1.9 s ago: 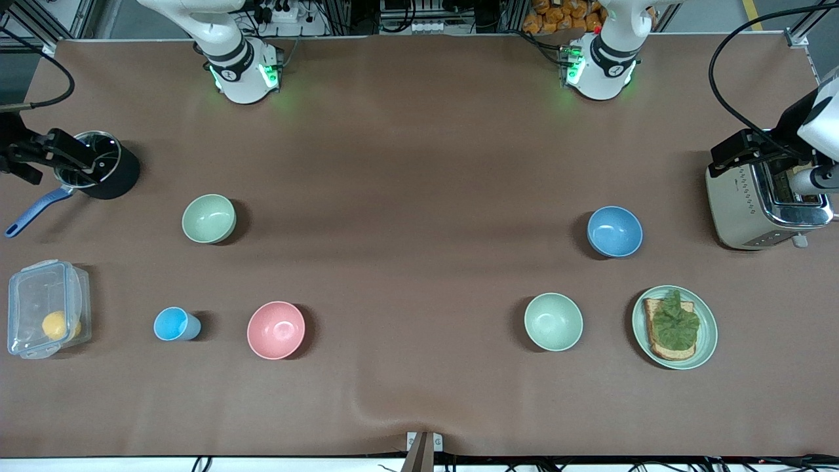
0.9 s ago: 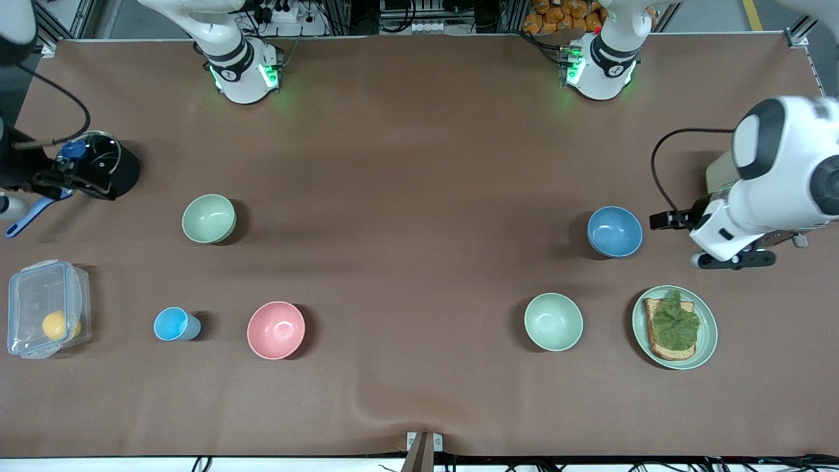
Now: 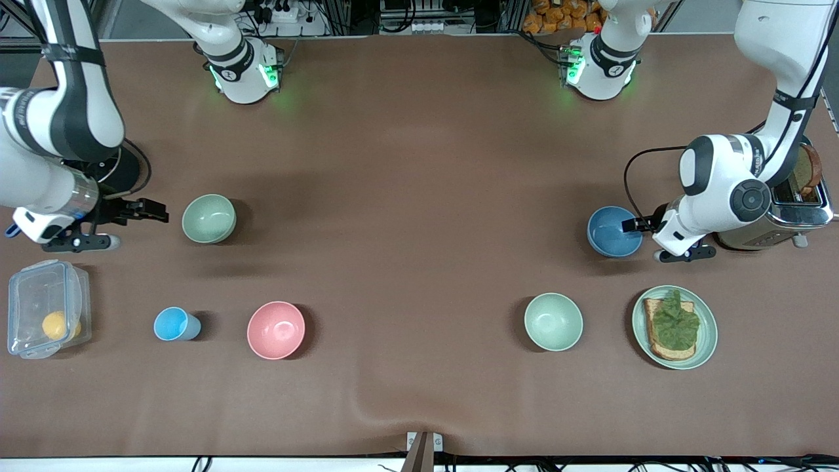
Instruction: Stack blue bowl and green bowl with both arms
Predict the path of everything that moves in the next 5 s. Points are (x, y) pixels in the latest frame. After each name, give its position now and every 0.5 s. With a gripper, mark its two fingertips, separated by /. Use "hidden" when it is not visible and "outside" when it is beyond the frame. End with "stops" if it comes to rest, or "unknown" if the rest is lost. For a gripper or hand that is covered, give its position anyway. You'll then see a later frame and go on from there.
green bowl: (208, 219) (208, 219) (208, 219) (208, 219) (214, 221) (232, 221) (279, 216) (333, 212) (379, 210) (409, 209) (420, 209)
blue bowl: (615, 232) (615, 232) (616, 233) (634, 247) (636, 254) (646, 256) (646, 253) (636, 250) (628, 249) stops
robot's left gripper: (626, 229)/(657, 225) (625, 231)/(651, 228) (634, 233)/(639, 233) (657, 245)/(659, 245) (662, 253)/(664, 253) (675, 255)/(677, 255) (674, 253)/(676, 253) (662, 249)/(664, 249) (656, 249)/(658, 249) stops
robot's right gripper: (127, 222)/(165, 219) (156, 227)/(190, 222) (162, 231)/(186, 226) (177, 229)/(193, 226) (191, 227)/(193, 227) (211, 221)/(212, 221) (247, 215)/(248, 215) (314, 201)/(316, 202) (364, 198)/(365, 199) (395, 196)/(396, 197) (406, 196)/(407, 197)

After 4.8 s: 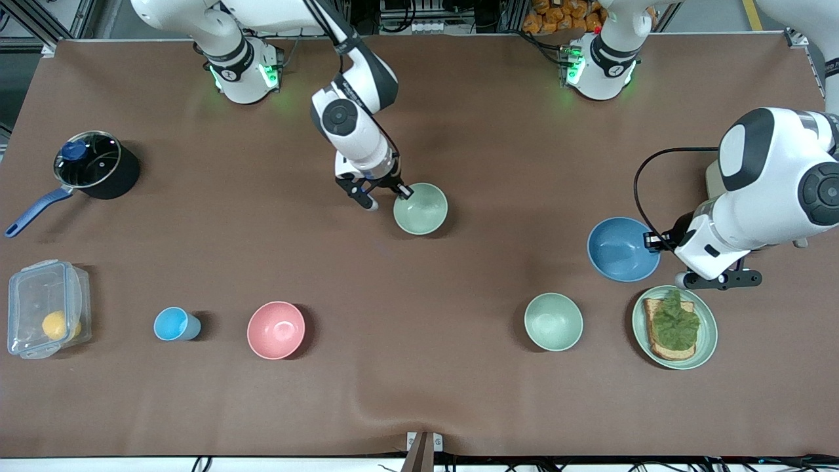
blue bowl: (623, 249) (621, 249) (619, 249) (601, 245) (534, 231) (475, 217) (449, 208) (434, 205) (425, 206) stops
robot's left gripper: (652, 248)/(654, 248) (651, 248)/(653, 248) (650, 248)/(652, 248) (633, 246)/(635, 246) (560, 231)/(562, 231) (502, 215)/(504, 215) (474, 205)/(476, 205) (457, 202)/(459, 201) (448, 202)/(450, 202) stops
robot's right gripper: (404, 195)/(405, 196) (406, 198)/(408, 199) (403, 192)/(418, 206) (374, 179)/(394, 207) (361, 189)/(376, 221) (372, 201)/(382, 233) (378, 206)/(387, 237) stops

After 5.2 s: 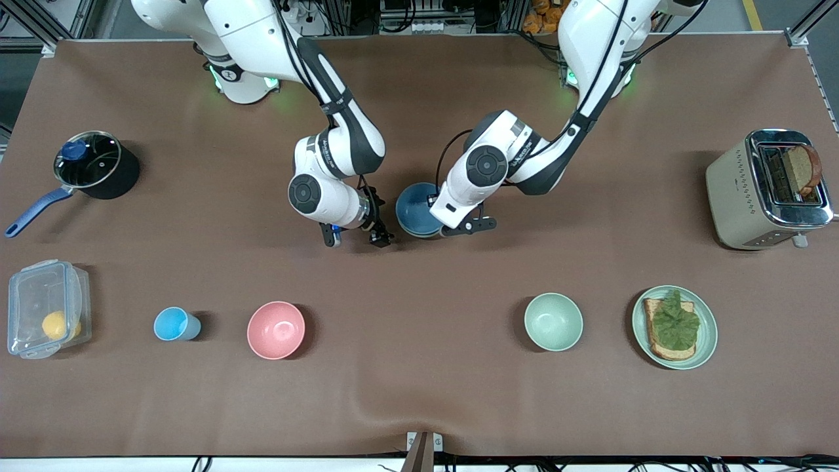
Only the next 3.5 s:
robot's left gripper: (446, 205)/(447, 204) (436, 209)/(456, 205) (474, 231)/(512, 221) (590, 222)/(635, 210) (641, 203)/(688, 188) (676, 197)/(728, 189) stops
robot's right gripper: (383, 205)/(391, 236) (383, 204)/(392, 235) (374, 201)/(384, 231) (322, 192)/(338, 223) (256, 183)/(277, 214) (162, 187)/(189, 214) (97, 187)/(137, 206) (67, 161)/(111, 174)

